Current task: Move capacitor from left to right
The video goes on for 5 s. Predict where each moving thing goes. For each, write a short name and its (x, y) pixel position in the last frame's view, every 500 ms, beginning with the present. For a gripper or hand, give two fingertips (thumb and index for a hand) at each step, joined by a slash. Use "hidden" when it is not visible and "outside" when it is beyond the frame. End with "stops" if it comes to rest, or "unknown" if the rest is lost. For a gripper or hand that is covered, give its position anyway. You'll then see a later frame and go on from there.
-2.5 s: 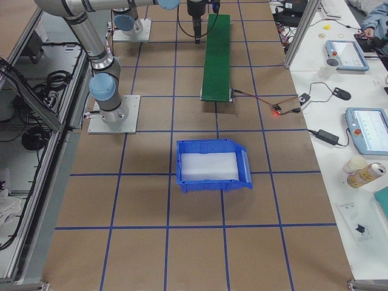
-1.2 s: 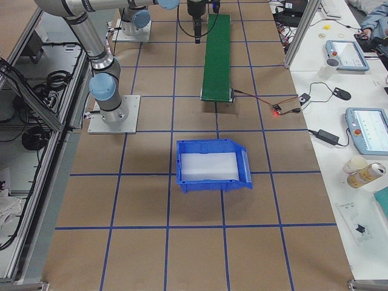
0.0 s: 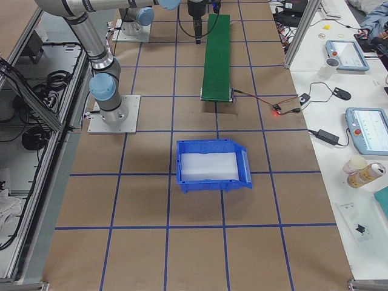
robot's left gripper: outside/(203, 0) outside/(200, 2) outside/(199, 2) outside/(198, 4) (198, 1)/(198, 3) outside outside (225, 4)/(225, 6) (225, 14)/(224, 16) (221, 17)/(221, 20) (217, 4)/(218, 10)

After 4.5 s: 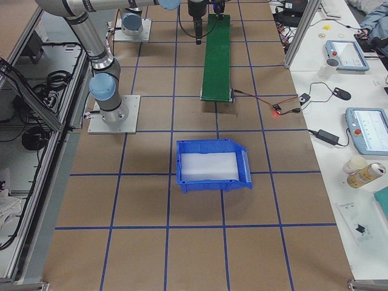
small dark capacitor: (219, 18) (219, 21) (219, 25) (219, 29) (219, 30) hidden hidden hidden hidden hidden hidden
person's hand: outside outside outside outside outside outside outside outside (358, 24)/(358, 28) (350, 20)/(347, 20) (350, 17)/(347, 18)
robot's left gripper: (220, 17)/(221, 19) (217, 2)/(218, 8) outside outside outside outside outside outside stops
robot's right gripper: (197, 33)/(199, 45) (198, 33)/(199, 45) (199, 33)/(200, 45) (200, 33)/(201, 45) (210, 44)/(211, 55) (219, 61)/(221, 72) (220, 69)/(221, 81) stops

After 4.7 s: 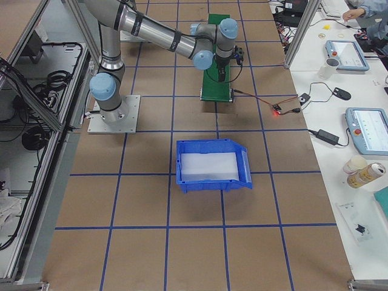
small dark capacitor: hidden hidden hidden (217, 72) (217, 77) (217, 82) (218, 88) (219, 99) (219, 126) (219, 153) (217, 163)
person's hand: (347, 18)/(343, 18) (352, 17)/(349, 18) (356, 15)/(354, 18) (360, 15)/(358, 18) outside outside outside outside outside outside outside
robot's right gripper: (219, 69)/(220, 82) (220, 68)/(220, 81) (220, 67)/(221, 80) (220, 67)/(221, 81) (220, 70)/(221, 83) (219, 76)/(220, 88) (217, 86)/(218, 91) (223, 90)/(224, 94) (227, 118)/(228, 124) (219, 153)/(221, 159) (215, 164)/(217, 170)

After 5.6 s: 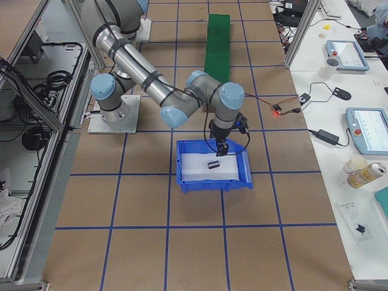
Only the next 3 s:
robot's right gripper: (212, 139)/(217, 155) (205, 85)/(210, 99) (204, 49)/(207, 60) (203, 43)/(205, 54) stops

